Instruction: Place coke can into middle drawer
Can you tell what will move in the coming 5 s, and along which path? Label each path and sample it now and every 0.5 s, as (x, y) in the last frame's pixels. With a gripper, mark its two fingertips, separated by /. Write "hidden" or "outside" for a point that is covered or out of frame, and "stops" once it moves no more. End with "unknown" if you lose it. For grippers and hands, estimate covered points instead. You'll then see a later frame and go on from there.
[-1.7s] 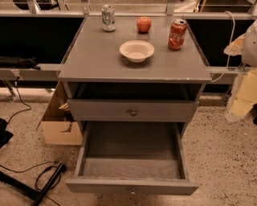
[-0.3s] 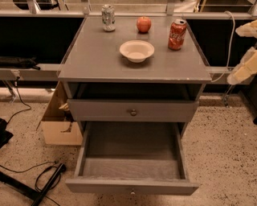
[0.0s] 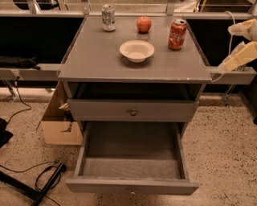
red coke can: (177, 35) (177, 35) (177, 35) (177, 35) (177, 35) (177, 35) (177, 35) (177, 35) (177, 34) (180, 34) (184, 33)
robot gripper: (220, 70)/(229, 30) (210, 58)/(224, 20) (207, 53)/(222, 15) (203, 48)/(222, 14) (193, 41)/(217, 15) (181, 35)/(209, 15) (173, 36)/(201, 19) (168, 35)/(193, 21) (166, 28)/(177, 22) (170, 29)/(181, 21) (174, 29)/(185, 21)

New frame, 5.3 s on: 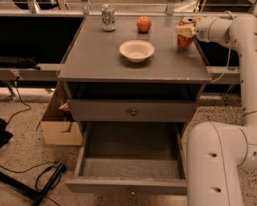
red coke can: (186, 33) (188, 29) (190, 28) (195, 24) (201, 20) (198, 39) (197, 51) (195, 56) (191, 71) (185, 88) (181, 96)
robot gripper: (177, 29)/(187, 21) (177, 25)/(189, 16) (180, 23)/(190, 14) (185, 17)/(194, 10) (190, 11)/(198, 5) (188, 31)/(196, 24) (186, 45)/(194, 36) (183, 50)/(193, 40) (178, 67)/(189, 55) (172, 85)/(184, 71) (168, 94)/(180, 79)

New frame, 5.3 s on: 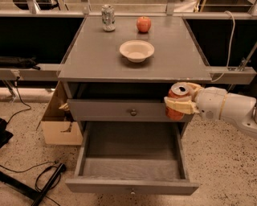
red coke can: (177, 101) (167, 114) (157, 127) (150, 139) (149, 146) (153, 153) (153, 154) (153, 157) (153, 159) (153, 161) (153, 162)
robot gripper: (165, 100)/(178, 85) (156, 113)/(167, 99) (147, 126)/(157, 113) (141, 138)/(149, 126) (140, 145)/(147, 134) (144, 152)/(152, 141) (145, 153)/(153, 143) (144, 155)/(153, 142) (142, 158)/(153, 141) (142, 164)/(159, 138) (144, 165)/(162, 136)

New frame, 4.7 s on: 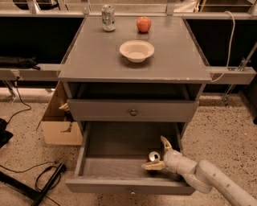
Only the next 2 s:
robot gripper: (142, 166)/(161, 137) (145, 164)/(162, 135) (152, 166)/(165, 133) (169, 173)/(176, 131) (190, 179)/(189, 127)

